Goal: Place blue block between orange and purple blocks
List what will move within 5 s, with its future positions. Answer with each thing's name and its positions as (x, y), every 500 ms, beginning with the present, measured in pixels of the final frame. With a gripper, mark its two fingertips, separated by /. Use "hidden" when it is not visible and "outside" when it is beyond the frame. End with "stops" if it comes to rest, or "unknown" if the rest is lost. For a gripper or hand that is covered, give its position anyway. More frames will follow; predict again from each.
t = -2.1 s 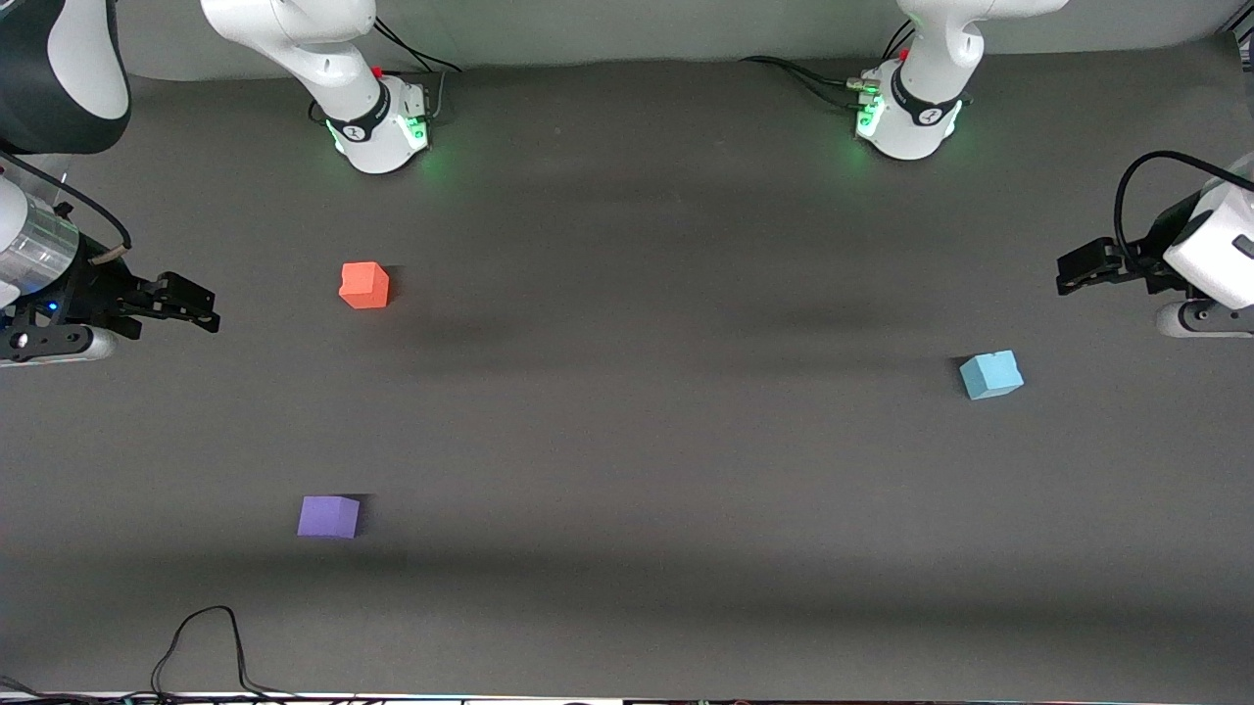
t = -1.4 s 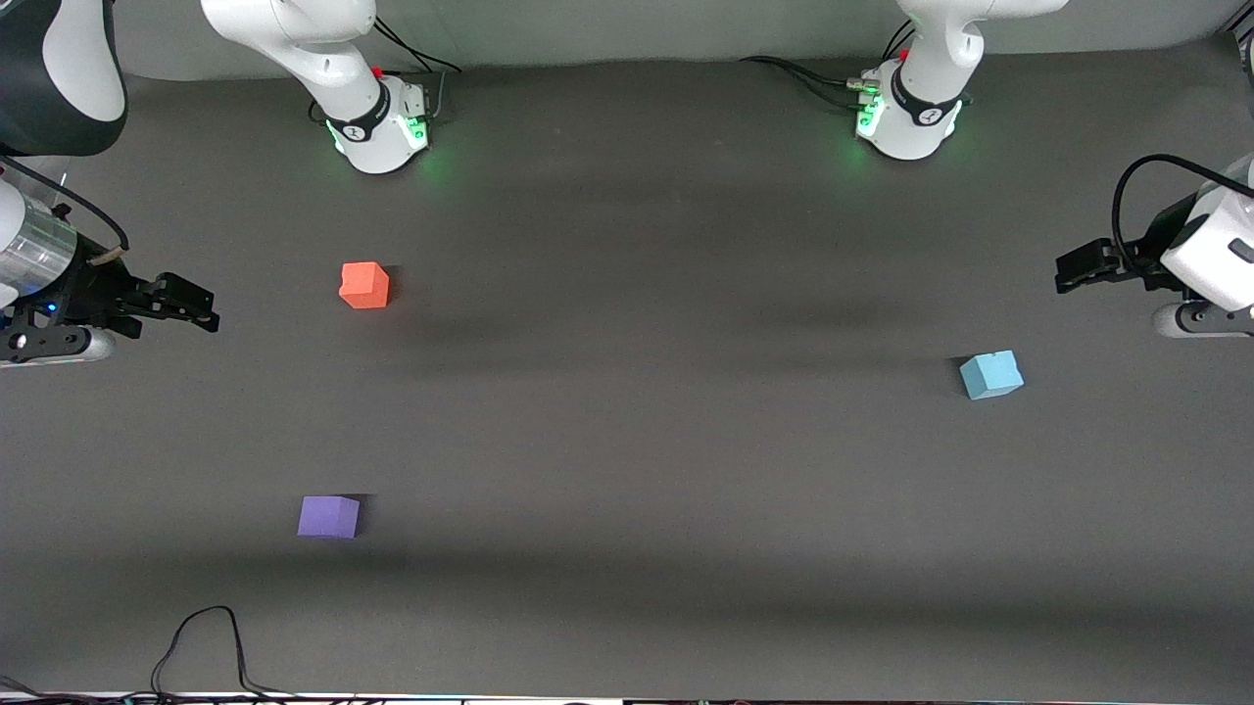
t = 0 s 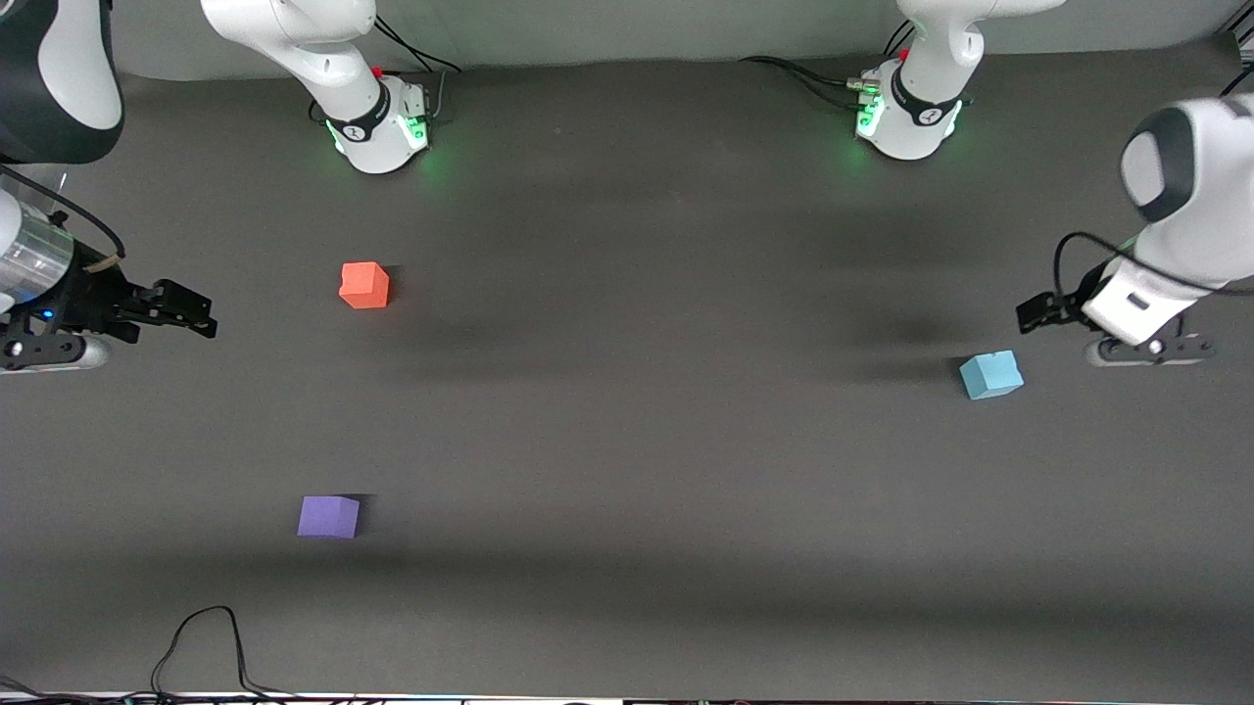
light blue block: (991, 374) (991, 374) (991, 374) (991, 374) (998, 371) (968, 359) (846, 345) hidden (609, 349) stops
robot's left gripper: (1023, 329)/(1088, 326) (987, 362)/(1044, 360) (972, 372)/(1026, 370) (969, 376)/(1010, 374) (985, 382)/(1019, 380) (969, 354)/(1009, 354) (743, 331)/(782, 330) (604, 327)/(637, 324) (592, 346)/(622, 344) (588, 358)/(639, 356) (629, 368)/(686, 368)
robot's right gripper: (139, 336)/(210, 331) (114, 326)/(188, 323) (119, 329)/(193, 326) (118, 329)/(191, 326) (121, 329)/(194, 326) (128, 327)/(199, 323) (145, 326)/(215, 322) (266, 327)/(329, 322) (389, 347)/(452, 342) (445, 368)/(509, 364) (411, 389)/(476, 385)

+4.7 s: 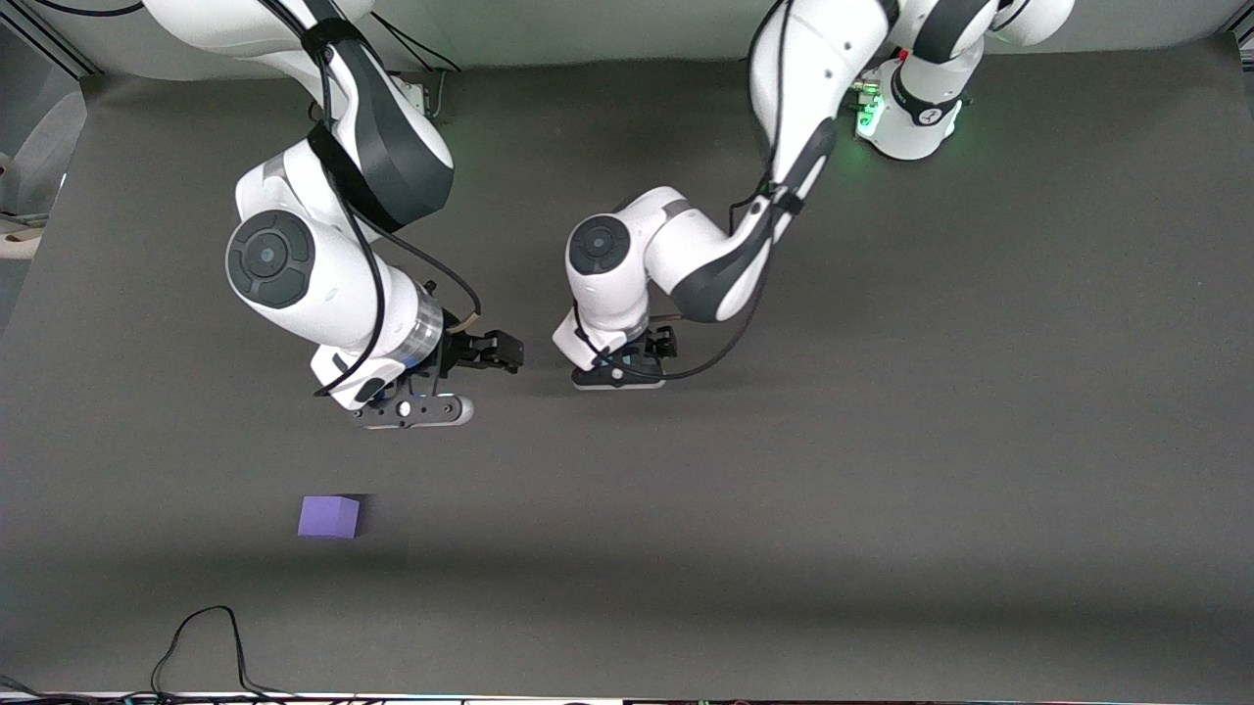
light blue block: (609, 349) (609, 349) (609, 349) (609, 349) (609, 349) (609, 347) (483, 355) (344, 370) (316, 384) (346, 394) (351, 396)
robot's left gripper: (602, 363)/(656, 361) (700, 394)/(759, 394) (935, 413)/(1001, 414) (1076, 333)/(1155, 335) (1066, 299)/(1147, 303) (1045, 299)/(1126, 305) stops
robot's right gripper: (447, 371)/(512, 367) (410, 390)/(474, 385) (547, 350)/(608, 344) (579, 353)/(631, 347) (578, 349)/(627, 343) (593, 350)/(623, 346) (494, 356)/(528, 352) (276, 364)/(311, 361) (301, 387)/(331, 383) (333, 394)/(361, 390) (332, 396)/(363, 391)

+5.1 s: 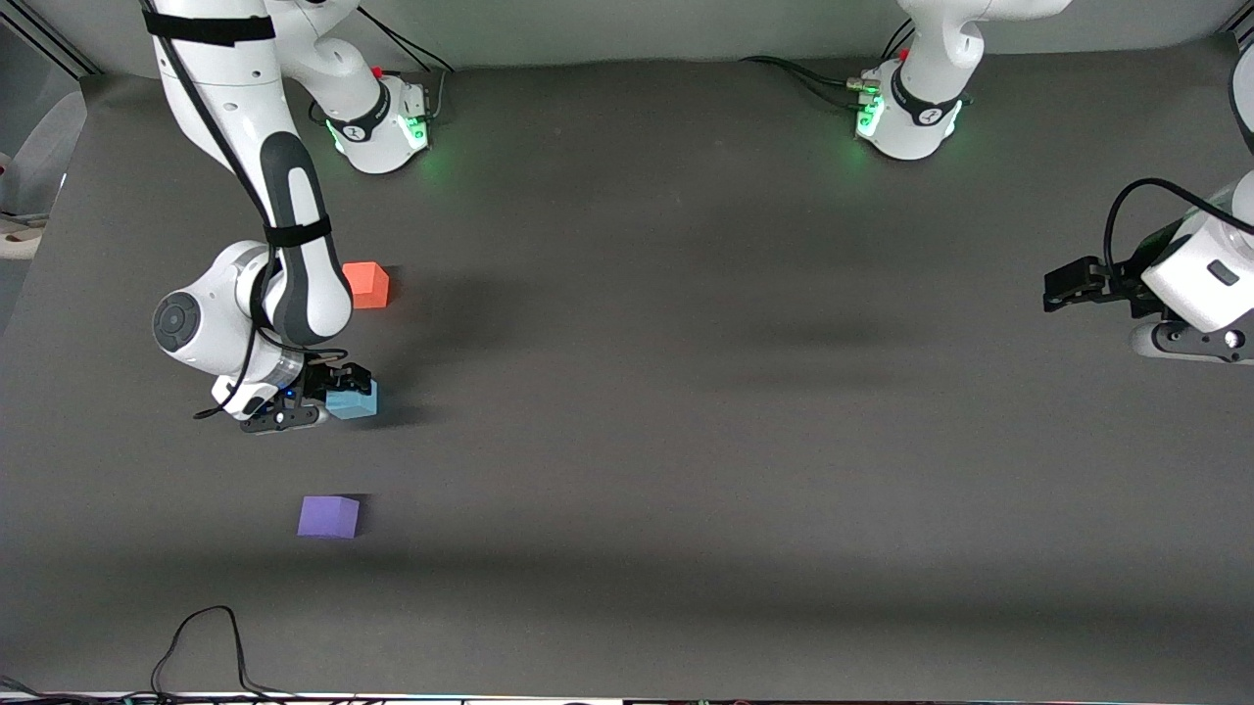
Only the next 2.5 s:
robot's right gripper: (327, 396)/(366, 390) (312, 408)/(359, 400) (256, 410)/(310, 400) (191, 373)/(255, 362) (138, 332)/(208, 321) (154, 321)/(226, 311)

